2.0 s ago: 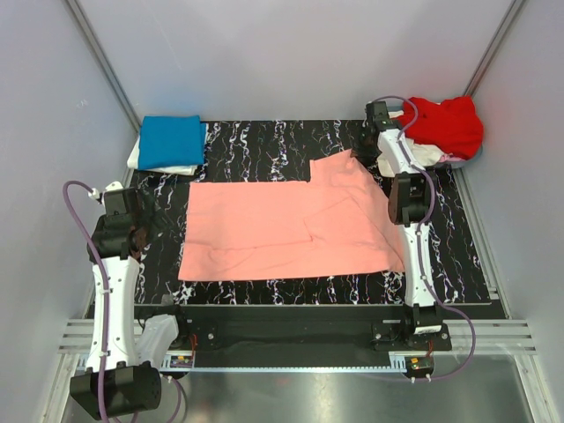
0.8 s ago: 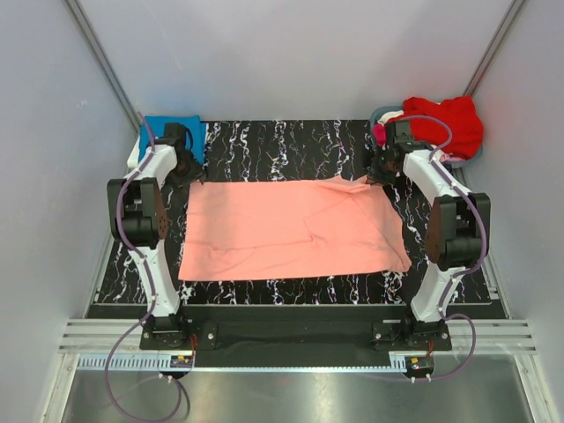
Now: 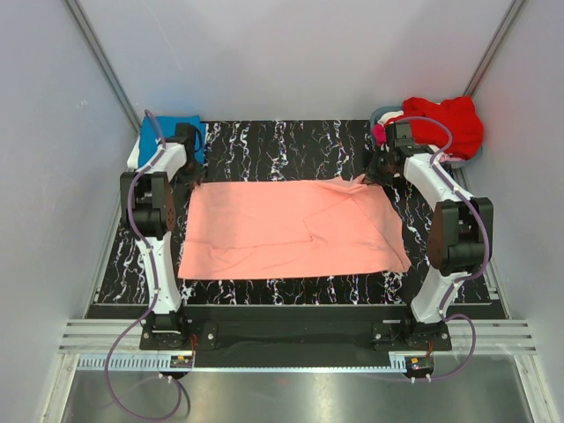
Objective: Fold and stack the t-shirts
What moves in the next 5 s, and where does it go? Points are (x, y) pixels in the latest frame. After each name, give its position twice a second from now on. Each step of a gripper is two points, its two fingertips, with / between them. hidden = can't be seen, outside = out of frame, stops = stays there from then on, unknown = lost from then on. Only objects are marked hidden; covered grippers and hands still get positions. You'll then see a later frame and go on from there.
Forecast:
salmon pink t-shirt: (293, 229) (293, 228) (293, 227) (293, 234) (293, 240) (293, 243) (293, 243) (293, 243) (287, 231) (281, 210) (290, 227)
robot's left gripper: (194, 187)/(198, 184) (197, 185)/(197, 185) (191, 183)/(191, 183) (190, 195)/(190, 195) (186, 209)/(186, 209) (185, 222)/(185, 222) (168, 238)/(181, 229) (194, 234)/(205, 229) (209, 241)/(218, 238) (244, 259)/(254, 256) (283, 301)/(293, 297)
robot's right gripper: (364, 182)/(364, 182) (363, 178)/(363, 178) (381, 182)/(381, 182) (392, 194)/(392, 194) (394, 209)/(394, 209) (394, 231)/(394, 231) (386, 229)/(407, 249) (357, 246)/(378, 265) (344, 202)/(365, 217) (298, 148)/(316, 159) (292, 139)/(307, 151)

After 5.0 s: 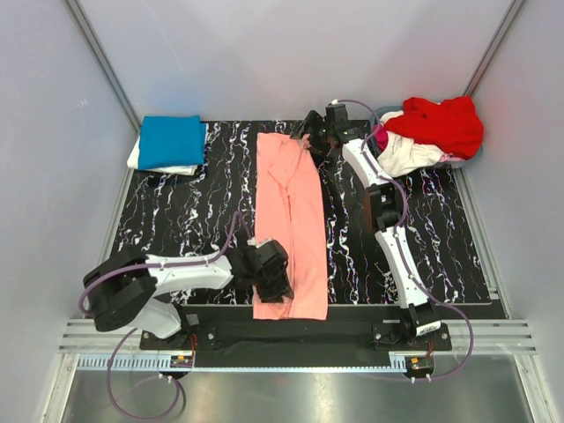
salmon pink t-shirt: (290, 227) (290, 227) (290, 227) (290, 227) (290, 227) (290, 227) (290, 227) (290, 220) (290, 202) (291, 197) (292, 194)
robot's left gripper: (283, 301)/(293, 297) (258, 292)/(278, 286) (237, 305)/(253, 300) (245, 308)/(257, 304) (248, 308)/(258, 304) (255, 306)/(259, 305) (258, 306)/(258, 306) (271, 289)/(271, 289) (260, 255)/(260, 255) (261, 226)/(261, 226) (264, 215)/(264, 215)
robot's right gripper: (292, 139)/(307, 151) (301, 139)/(320, 150) (332, 216)/(351, 224) (327, 301)/(343, 304) (322, 312)/(332, 312) (322, 309)/(322, 309) (322, 305)/(322, 305) (317, 287)/(317, 287) (320, 244)/(320, 244) (320, 214)/(320, 214) (320, 207)/(320, 207)

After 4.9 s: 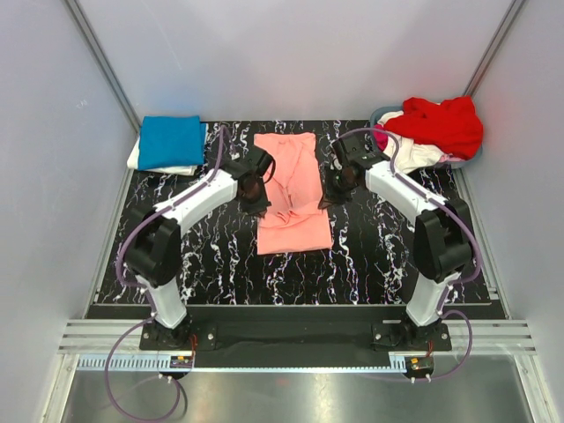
robot's left gripper: (263, 215)/(263, 215) (263, 212)/(263, 212) (262, 208)/(262, 208) (248, 188)/(256, 186) (218, 171)/(235, 168) (181, 231)/(202, 228) (181, 227)/(201, 224) (196, 231)/(214, 227) (234, 245)/(246, 239) (249, 241)/(258, 234) (258, 238)/(258, 238)
robot's right gripper: (321, 207)/(321, 207) (319, 204)/(319, 204) (318, 200)/(318, 200) (312, 189)/(329, 195) (304, 194)/(321, 197) (280, 211)/(294, 211) (282, 181)/(296, 181) (316, 201)/(335, 202) (318, 234)/(331, 240) (314, 233)/(321, 237) (317, 236)/(317, 236)

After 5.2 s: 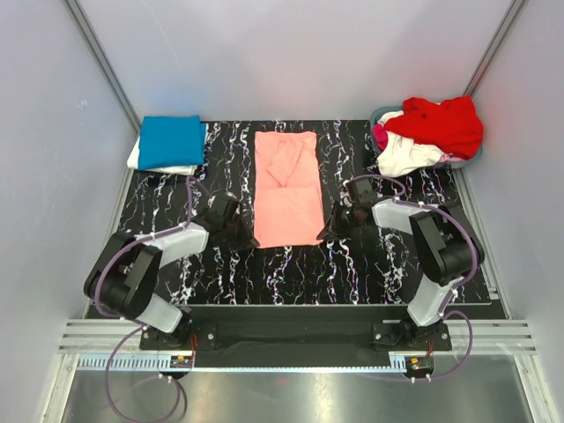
salmon pink t-shirt: (287, 189) (299, 231) (305, 231) (306, 228) (309, 222) (310, 215) (311, 213) (310, 198) (311, 199) (310, 203) (309, 208)
robot's left gripper: (258, 243)/(258, 243) (261, 279)/(261, 279) (260, 268)/(260, 268) (264, 240)/(264, 240) (269, 220)/(269, 220) (268, 202)/(268, 202) (269, 203)/(269, 203) (256, 172)/(272, 166) (246, 186)/(262, 177) (238, 220)/(254, 212) (212, 213)/(232, 208)
robot's right gripper: (319, 238)/(319, 238) (334, 274)/(334, 274) (342, 267)/(342, 267) (345, 249)/(345, 249) (350, 221)/(350, 221) (348, 199)/(348, 199) (347, 196)/(347, 196) (319, 145)/(339, 156) (331, 178)/(352, 190) (332, 216)/(343, 224) (337, 200)/(360, 210)

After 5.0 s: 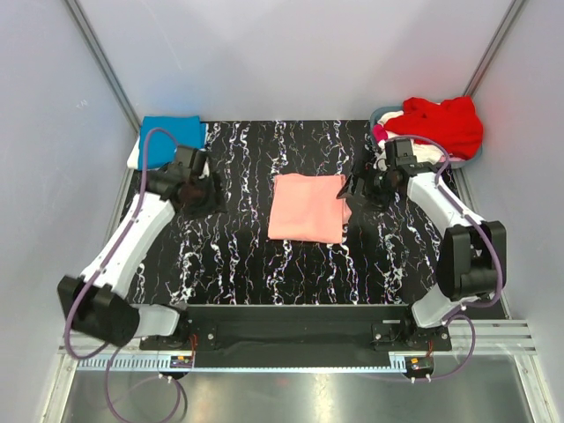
salmon pink t-shirt: (308, 208) (307, 209) (303, 211) (312, 204) (340, 192) (330, 206) (300, 221) (281, 226) stops
robot's left gripper: (206, 215)/(226, 211) (180, 232)/(203, 228) (180, 233)/(203, 229) (175, 233)/(199, 228) (174, 232)/(197, 227) (174, 233)/(198, 228) (172, 233)/(195, 227) (182, 234)/(204, 228) (205, 230)/(224, 223) (206, 237)/(223, 229) (206, 238)/(223, 231)
robot's right gripper: (338, 197)/(360, 208) (334, 187)/(353, 199) (322, 200)/(328, 205) (332, 189)/(332, 189) (350, 173)/(350, 173) (346, 202)/(346, 202) (292, 207)/(292, 207) (302, 208)/(317, 212) (312, 206)/(332, 210) (306, 218)/(323, 224) (305, 221)/(307, 222)

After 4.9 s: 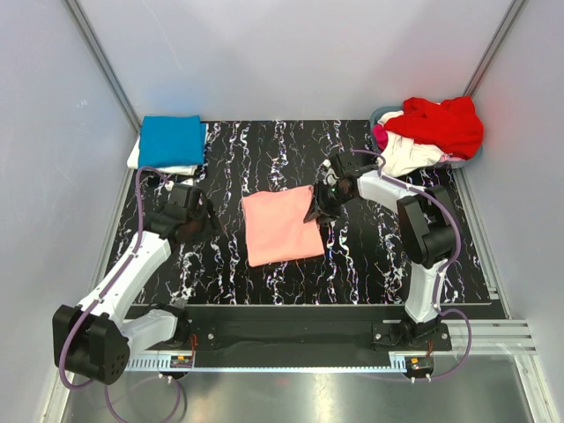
salmon pink t-shirt: (283, 226) (279, 227) (290, 229) (293, 229) (293, 229) (293, 229) (293, 229) (294, 228) (273, 216) (235, 191) (201, 163)
robot's left gripper: (206, 238)/(223, 230) (206, 240)/(223, 232) (206, 239)/(223, 232) (211, 237)/(228, 230) (226, 220)/(241, 213) (232, 217)/(247, 210) (240, 218)/(253, 211) (257, 212)/(263, 209) (259, 206)/(259, 206) (219, 166)/(219, 166) (187, 124)/(187, 124)
robot's right gripper: (305, 221)/(311, 223) (299, 226)/(299, 226) (316, 227)/(319, 230) (321, 222)/(331, 230) (330, 201)/(333, 202) (325, 199)/(326, 200) (333, 200)/(334, 201) (335, 226)/(346, 231) (308, 272)/(319, 275) (308, 263)/(318, 268) (308, 263)/(318, 267)

